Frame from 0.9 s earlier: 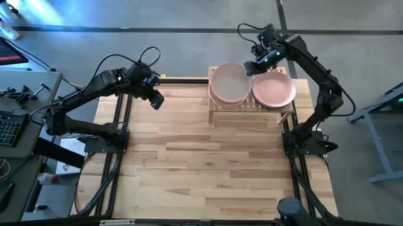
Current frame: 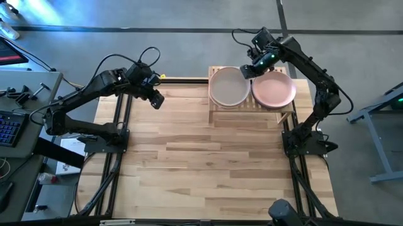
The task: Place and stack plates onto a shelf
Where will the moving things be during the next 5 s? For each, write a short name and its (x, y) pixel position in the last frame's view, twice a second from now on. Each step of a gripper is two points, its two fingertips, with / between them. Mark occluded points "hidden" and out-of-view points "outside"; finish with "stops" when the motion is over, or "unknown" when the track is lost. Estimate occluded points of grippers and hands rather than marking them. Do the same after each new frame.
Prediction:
robot's left gripper: (161, 95)/(163, 97) (160, 96)/(162, 97) (160, 96)/(162, 97) (161, 95)/(162, 97) (161, 96)/(163, 97) (161, 96)/(163, 97) (159, 94)/(161, 96) (154, 88)/(156, 90) (149, 95)/(150, 97) (152, 101)/(153, 103) (155, 102)/(156, 105)
robot's right gripper: (246, 78)/(246, 78) (245, 78)/(246, 78) (244, 74)/(247, 73) (241, 85)/(244, 84) (239, 88)/(242, 87) (237, 91)/(241, 89) (231, 82)/(234, 80) (223, 88)/(225, 85) (223, 91)/(223, 88) (234, 95)/(234, 92) (239, 106)/(239, 103)

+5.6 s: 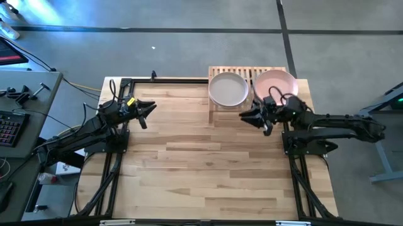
robot's right gripper: (241, 117)/(240, 114) (236, 135)/(236, 131) (241, 136)/(240, 133) (242, 139)/(241, 136) (243, 146)/(241, 143) (243, 147)/(242, 144) (243, 147)/(242, 144) (248, 145)/(247, 142) (259, 139)/(256, 136) stops

